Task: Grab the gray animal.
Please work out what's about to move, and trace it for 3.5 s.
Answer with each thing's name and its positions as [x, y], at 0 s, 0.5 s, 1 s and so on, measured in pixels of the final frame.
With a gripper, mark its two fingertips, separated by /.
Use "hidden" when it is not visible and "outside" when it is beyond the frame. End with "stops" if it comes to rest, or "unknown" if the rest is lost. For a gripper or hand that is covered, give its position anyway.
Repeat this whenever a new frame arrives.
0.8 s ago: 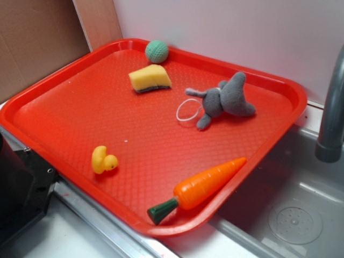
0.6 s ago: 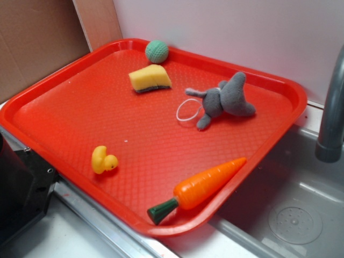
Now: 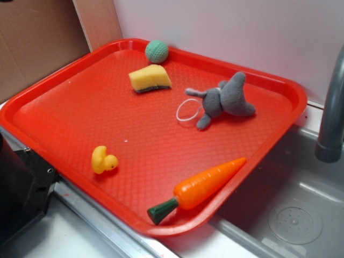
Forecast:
gray plush animal: [224, 100] [224, 100] [224, 100] [224, 100] [238, 99] [245, 98] [235, 101] [210, 66]
robot's right gripper: outside outside/[25, 1] [80, 15]/[103, 24] [168, 50]/[185, 67] [227, 82]/[236, 102] [240, 96]/[245, 116] [229, 105]/[233, 121] [186, 52]/[200, 63]

